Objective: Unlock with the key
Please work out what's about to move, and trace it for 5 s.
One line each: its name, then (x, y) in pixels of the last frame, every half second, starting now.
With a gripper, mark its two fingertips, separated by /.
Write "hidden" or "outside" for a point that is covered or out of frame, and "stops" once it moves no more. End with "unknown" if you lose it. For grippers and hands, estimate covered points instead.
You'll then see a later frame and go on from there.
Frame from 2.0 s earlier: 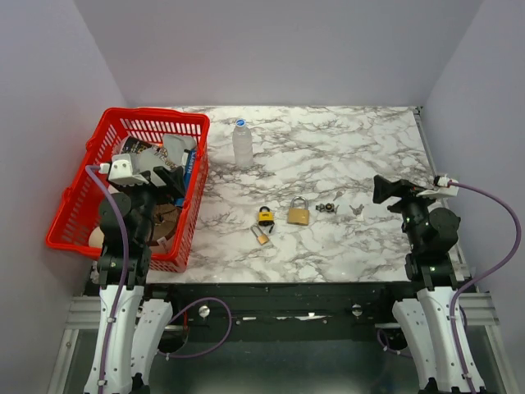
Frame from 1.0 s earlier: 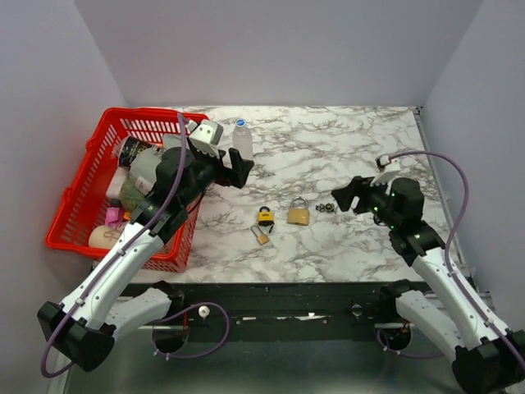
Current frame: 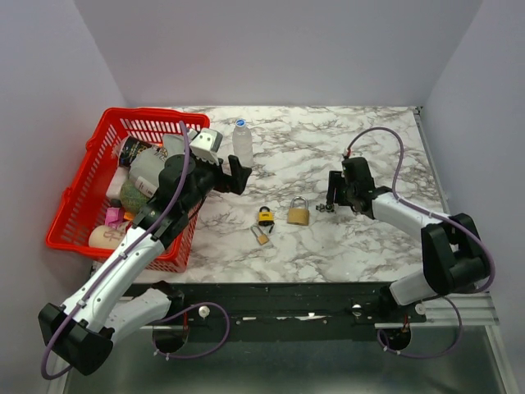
keys with small dark figurine keychain: (326, 208) (326, 209) (322, 209) (322, 211) (321, 211) (322, 209) (324, 209) (325, 209) (326, 209) hidden (305, 193)
robot's left gripper: (224, 159)/(250, 168) (224, 159)/(250, 168) (223, 159)/(250, 168) (223, 159)/(250, 168) (223, 159)/(250, 168) (223, 160)/(250, 168) (223, 160)/(250, 169) (223, 161)/(250, 169) (224, 161)/(250, 169) (223, 160)/(249, 169) (243, 165)/(264, 180)
robot's right gripper: (327, 196)/(344, 197) (321, 203)/(336, 203) (319, 203)/(329, 203) (319, 206)/(335, 207) (318, 208)/(333, 212) (312, 201)/(327, 206) (314, 194)/(331, 197) (319, 206)/(335, 207) (319, 205)/(332, 205) (322, 199)/(329, 199) (304, 196)/(309, 194)

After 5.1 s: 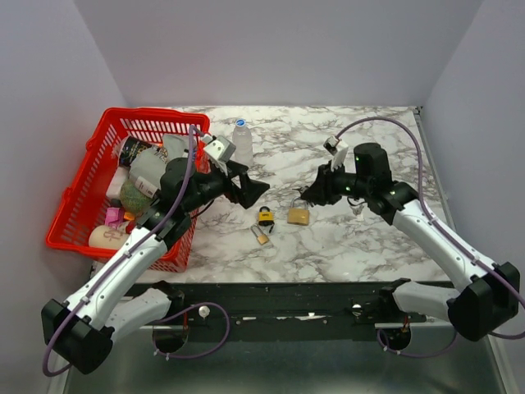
keys with small dark figurine keychain: (305, 193) (304, 198) (303, 199) (299, 202) (296, 203) (295, 203) (294, 208) (291, 221) (294, 235) (287, 232) (289, 238)
robot's left gripper: (249, 167)/(269, 183) (268, 181)/(283, 196) (277, 192)/(290, 207) (278, 191)/(290, 203) (281, 194)/(290, 202) (288, 199)/(288, 199) (282, 203)/(282, 203) (285, 216)/(285, 216) (287, 224)/(287, 224) stops
robot's right gripper: (302, 196)/(307, 193) (303, 202)/(306, 198) (301, 204)/(305, 200) (299, 207)/(302, 203) (294, 209)/(297, 206) (293, 210)/(296, 207) (294, 215)/(300, 208) (298, 218)/(303, 209) (292, 224)/(294, 219) (290, 227)/(291, 225) (289, 228)/(289, 228)

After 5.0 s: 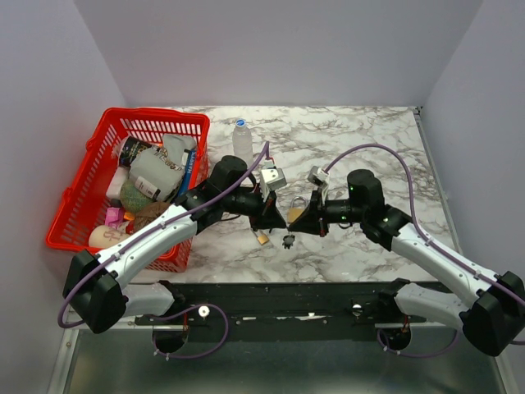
robot's left gripper: (287, 225)/(287, 225) (276, 204)/(287, 224) (264, 202)/(280, 214) (279, 190)/(286, 194) (281, 206)/(293, 212) (285, 207)/(297, 217) (292, 210)/(299, 217) (290, 212)/(299, 222) (292, 215)/(295, 218) stops

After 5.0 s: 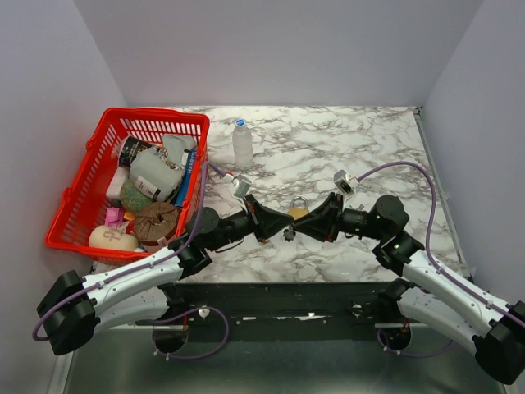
keys with small dark figurine keychain: (290, 232) (290, 231) (291, 233) (292, 233) (292, 230) (300, 222) (315, 218) stops
robot's left gripper: (294, 217)/(294, 217) (294, 218)/(294, 218) (295, 218)/(295, 218) (295, 219)/(295, 219) (295, 218)/(295, 218) (268, 203)/(286, 212) (253, 211)/(277, 214) (252, 234)/(271, 235) (255, 241)/(270, 240) (261, 236)/(276, 236) (255, 231)/(270, 231)
robot's right gripper: (293, 227)/(294, 223) (291, 231)/(292, 227) (291, 230)/(292, 227) (292, 229)/(292, 227) (292, 226)/(292, 226) (299, 215)/(299, 215) (318, 211)/(318, 211) (321, 211)/(321, 211) (321, 213)/(321, 213) stops

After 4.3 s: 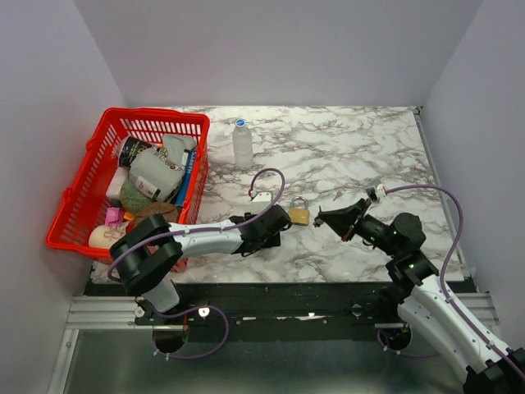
keys with small dark figurine keychain: (318, 219) (318, 220) (318, 220) (317, 221) (317, 222) (317, 222) (317, 222) (317, 224) (303, 234) (279, 235) (268, 225)
robot's left gripper: (260, 238)/(275, 238) (256, 233)/(271, 233) (251, 223)/(266, 223) (247, 214)/(266, 215) (251, 209)/(272, 211) (247, 215)/(267, 219) (248, 216)/(262, 219) (253, 217)/(261, 218) (258, 216)/(266, 218) (264, 197)/(272, 198) (265, 196)/(273, 197)
robot's right gripper: (320, 214)/(320, 214) (319, 215)/(319, 215) (319, 216)/(319, 216) (319, 217)/(319, 217) (319, 217)/(319, 217) (319, 218)/(319, 218) (319, 218)/(319, 218) (318, 220)/(318, 220) (302, 230)/(302, 230) (275, 229)/(275, 229) (266, 218)/(266, 218)

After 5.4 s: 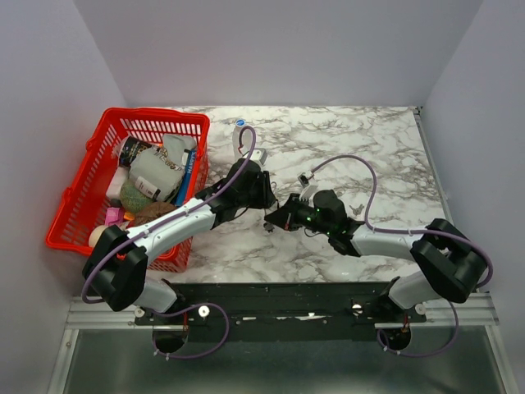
keys with small dark figurine keychain: (268, 224) (270, 221) (270, 218) (269, 216) (270, 215) (270, 213) (271, 209) (273, 204) (277, 200) stops
small brass padlock with long shackle: (271, 202) (271, 199) (271, 194) (271, 191) (272, 189) (272, 186) (273, 184) (274, 181) (278, 177) stops
robot's left gripper: (266, 196)/(274, 197) (266, 196)/(274, 197) (267, 195)/(275, 195) (267, 192)/(275, 193) (268, 191)/(276, 192) (269, 191)/(277, 191) (271, 189)/(279, 190) (272, 187)/(279, 187) (276, 181)/(284, 182) stops
robot's right gripper: (266, 217)/(266, 217) (269, 213)/(269, 213) (269, 210)/(269, 210) (268, 207)/(268, 207) (270, 206)/(270, 206) (271, 205)/(271, 205) (273, 198)/(273, 198) (274, 195)/(274, 195) (278, 190)/(278, 190) stops

